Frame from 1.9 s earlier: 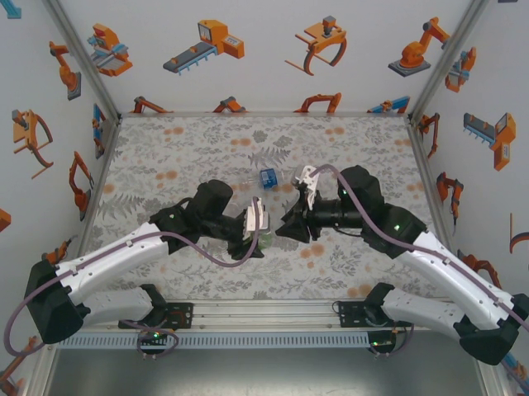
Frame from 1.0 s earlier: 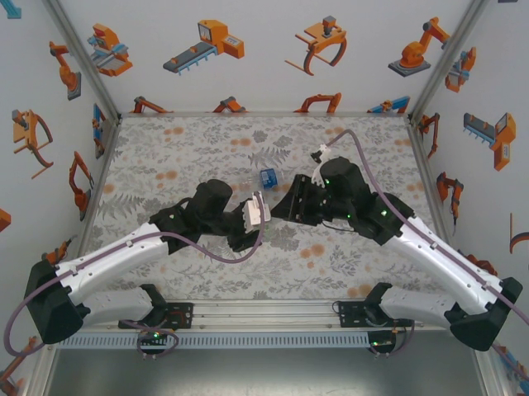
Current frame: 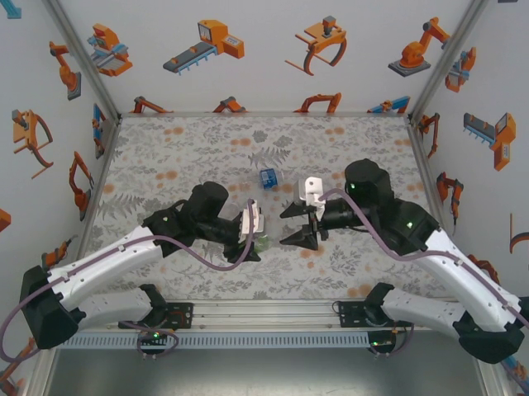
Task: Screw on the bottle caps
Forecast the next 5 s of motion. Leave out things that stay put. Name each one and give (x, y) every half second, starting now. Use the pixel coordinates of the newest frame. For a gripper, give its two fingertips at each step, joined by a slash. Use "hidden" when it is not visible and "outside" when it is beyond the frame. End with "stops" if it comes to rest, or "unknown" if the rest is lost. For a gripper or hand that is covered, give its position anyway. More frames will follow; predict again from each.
clear bottle with green label: (260, 241) (260, 240) (260, 235) (260, 229) (260, 231) (261, 238) (261, 240) (261, 241) (260, 233) (264, 223) (288, 200)
robot's left gripper: (269, 237)/(268, 254) (269, 237)/(267, 255) (266, 234)/(266, 251) (265, 225)/(268, 241) (268, 225)/(270, 242) (271, 236)/(270, 253) (271, 238)/(269, 255) (270, 237)/(268, 255) (261, 226)/(264, 242) (259, 205)/(270, 235) (241, 191)/(259, 218)
robot's right gripper: (276, 234)/(276, 212) (271, 232)/(270, 218) (267, 220)/(270, 210) (275, 199)/(283, 202) (275, 196)/(288, 195) (275, 226)/(278, 206) (272, 227)/(273, 213) (269, 219)/(272, 210) (269, 199)/(276, 201) (280, 198)/(288, 200) (307, 168)/(316, 168)

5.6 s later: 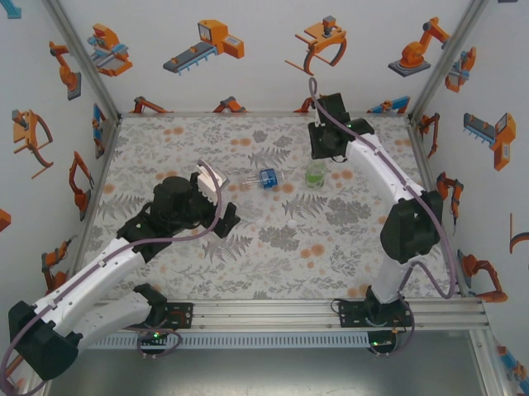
clear bottle with blue label: (265, 179) (265, 179) (265, 179) (265, 179) (265, 179) (265, 179) (265, 179) (267, 178) (266, 179) (269, 171) (268, 154)
robot's left gripper: (221, 187)/(243, 207) (218, 189)/(240, 209) (220, 190)/(242, 211) (218, 189)/(241, 208) (229, 166)/(249, 187) (253, 152)/(263, 173) (261, 167)/(267, 186) (269, 170)/(273, 185) (270, 174)/(274, 187) (268, 164)/(275, 176) (268, 150)/(272, 165)
robot's right gripper: (313, 142)/(322, 140) (317, 140)/(326, 138) (313, 138)/(328, 136) (298, 128)/(314, 129) (292, 132)/(309, 135) (309, 140)/(328, 143) (317, 157)/(336, 160) (321, 166)/(340, 169) (323, 172)/(342, 174) (315, 164)/(332, 165) (288, 146)/(299, 138)

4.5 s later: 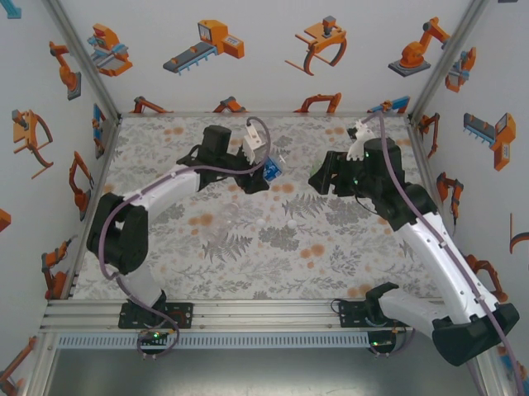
clear bottle with blue label: (269, 171) (268, 154) (262, 153) (258, 159) (257, 159) (258, 158) (258, 158) (257, 160) (232, 165) (221, 181) (210, 196)
robot's left gripper: (268, 164)/(275, 177) (268, 151)/(272, 165) (265, 150)/(267, 168) (268, 159)/(271, 179) (275, 167)/(276, 185) (272, 160)/(274, 182) (272, 157)/(274, 175) (270, 161)/(273, 177) (241, 163)/(249, 177) (228, 178)/(237, 191) (217, 192)/(227, 205)
robot's right gripper: (315, 165)/(332, 165) (288, 146)/(299, 138) (259, 142)/(264, 129) (253, 149)/(257, 136) (252, 148)/(257, 134) (253, 148)/(258, 134) (253, 147)/(259, 133) (252, 151)/(259, 137) (251, 164)/(261, 151) (254, 186)/(265, 176) (274, 204)/(287, 201)

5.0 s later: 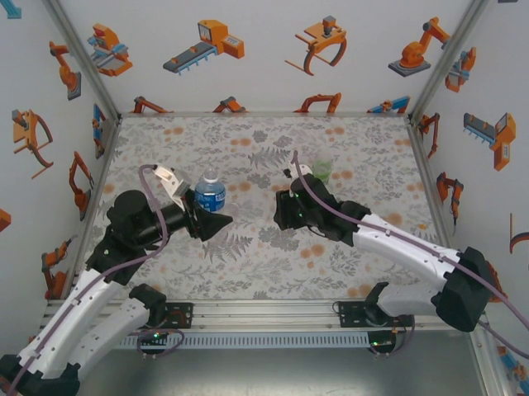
clear bottle with blue label: (210, 196) (214, 193) (216, 191) (217, 191) (217, 191) (217, 191) (218, 191) (219, 191) (220, 191) (221, 190) (222, 186)
robot's left gripper: (217, 192)/(227, 205) (222, 190)/(231, 202) (223, 190)/(232, 201) (223, 189)/(233, 200) (223, 189)/(232, 200) (224, 189)/(233, 201) (224, 189)/(234, 200) (225, 189)/(235, 200) (226, 189)/(236, 200) (227, 188)/(237, 199) (230, 185)/(239, 195)
robot's right gripper: (274, 204)/(287, 201) (287, 216)/(300, 214) (285, 217)/(298, 215) (282, 210)/(294, 209) (281, 207)/(292, 206) (283, 210)/(294, 208) (283, 210)/(294, 208) (283, 211)/(294, 209) (284, 214)/(294, 212) (283, 214)/(289, 213) (291, 219)/(300, 220)

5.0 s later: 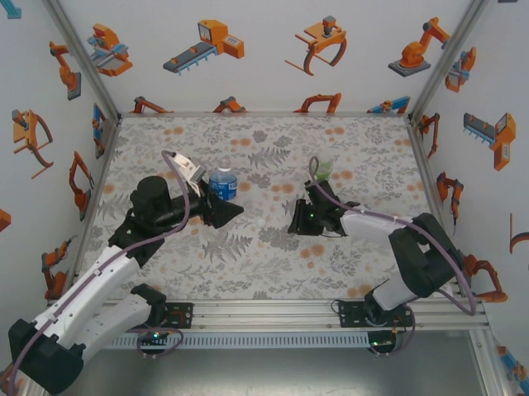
clear bottle with blue label: (222, 186) (222, 187) (222, 188) (222, 189) (229, 198) (240, 212) (247, 220) (250, 228) (250, 231) (252, 233) (252, 235)
white and blue bottle cap: (292, 224) hidden hidden hidden hidden hidden (278, 209) (273, 215) (269, 219) (269, 223) (269, 224)
robot's left gripper: (230, 185)/(239, 195) (233, 185)/(242, 194) (231, 187)/(240, 196) (229, 189)/(238, 198) (229, 190)/(239, 200) (240, 204)/(247, 219) (249, 215)/(252, 234) (253, 220)/(254, 239) (254, 225)/(255, 245) stops
robot's right gripper: (291, 218)/(300, 220) (299, 216)/(310, 217) (288, 212)/(300, 210) (286, 213)/(295, 211) (286, 213)/(294, 210) (278, 202)/(286, 198) (275, 195)/(280, 187) (269, 209)/(271, 199) (263, 214)/(265, 203) (264, 220)/(264, 209) (264, 223)/(263, 211)

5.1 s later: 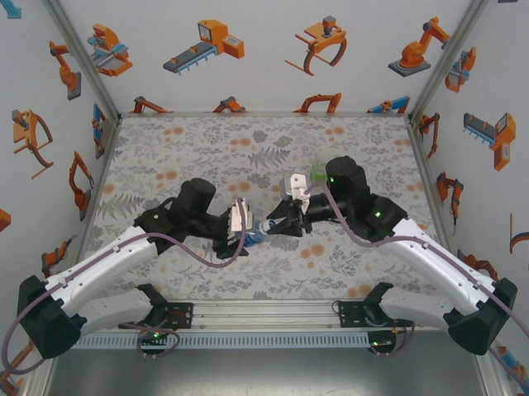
clear bottle with blue label: (252, 235) (251, 237) (250, 239) (255, 223) (261, 216) (262, 216) (257, 225) (252, 234) (252, 235) (255, 228) (258, 222)
white and blue bottle cap: (269, 224) (268, 226) (266, 228) (266, 210) (273, 202) (275, 204) (271, 214) (268, 223) (268, 223) (270, 216) (271, 210)
robot's left gripper: (257, 228)/(256, 248) (256, 232)/(255, 252) (255, 233)/(255, 252) (259, 213)/(263, 232) (264, 210)/(268, 228) (267, 208)/(270, 227) (261, 222)/(261, 242) (258, 230)/(257, 250) (258, 231)/(257, 251) (259, 221)/(261, 240) (262, 215)/(265, 233)
robot's right gripper: (264, 226)/(263, 213) (266, 236)/(262, 223) (260, 224)/(260, 214) (271, 189)/(277, 191) (277, 184)/(284, 187) (274, 170)/(291, 168) (267, 206)/(270, 188) (269, 230)/(265, 211) (265, 225)/(263, 213) (266, 199)/(271, 194) (276, 190)/(284, 193)

